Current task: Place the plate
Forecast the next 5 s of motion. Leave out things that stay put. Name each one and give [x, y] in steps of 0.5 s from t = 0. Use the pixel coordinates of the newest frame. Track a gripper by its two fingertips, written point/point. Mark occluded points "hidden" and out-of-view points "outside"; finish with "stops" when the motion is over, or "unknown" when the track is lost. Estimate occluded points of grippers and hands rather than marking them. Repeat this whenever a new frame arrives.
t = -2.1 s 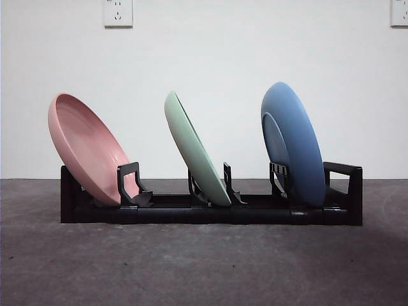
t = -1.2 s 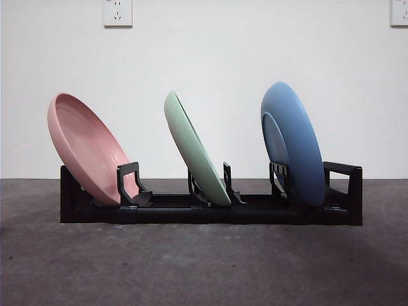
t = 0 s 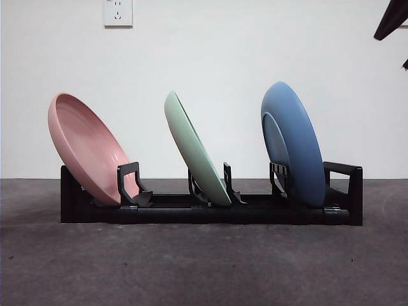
blue plate: [293, 144] [293, 144] [292, 134] [291, 68] [262, 92] [218, 180] [199, 245] [197, 260] stops
pink plate: [93, 150] [93, 150] [93, 150] [93, 150] [93, 150] [93, 150] [93, 150] [93, 150] [93, 150] [91, 146] [78, 123]
left gripper: outside outside outside outside outside outside outside [0, 33]/[18, 17] [28, 69]/[68, 60] [48, 99]/[75, 101] [39, 73]/[47, 76]
right gripper: [376, 39]/[403, 68] [296, 59]/[320, 79] [267, 78]/[281, 83] outside outside [146, 215]/[156, 199] [140, 280]/[161, 269] outside outside outside outside

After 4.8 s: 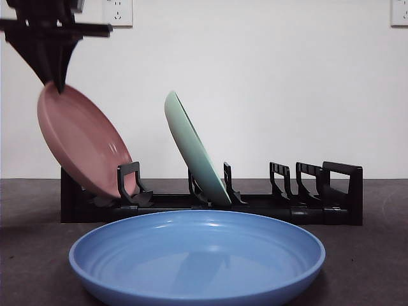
blue plate: [197, 260] [197, 260] [197, 260] [197, 260] [197, 260] [197, 260] [176, 262] [171, 262] stops
pink plate: [86, 140] [65, 93] [57, 69] [88, 117] [146, 195] [192, 242] [174, 244] [169, 246] stops
left gripper: [51, 89]/[61, 93] [20, 45]/[25, 46] [0, 18]/[3, 16] outside [41, 168]/[57, 163] [85, 215]/[102, 215] [79, 221]/[132, 205] [67, 179]/[123, 160] outside outside outside
right gripper: outside outside outside outside outside outside outside outside outside [167, 88]/[196, 107] [160, 99]/[177, 104]

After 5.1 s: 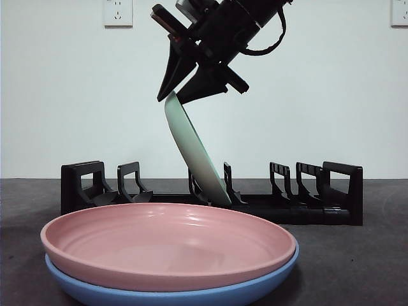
green plate: [196, 150] [190, 114] [203, 18] [193, 56] [166, 157] [160, 220] [168, 234] stops
right gripper: [159, 100]/[175, 104] [160, 64]/[169, 64] outside [142, 24]/[152, 14] [90, 143]/[105, 131] [74, 229]/[91, 212] [29, 155]/[89, 146] outside outside outside outside

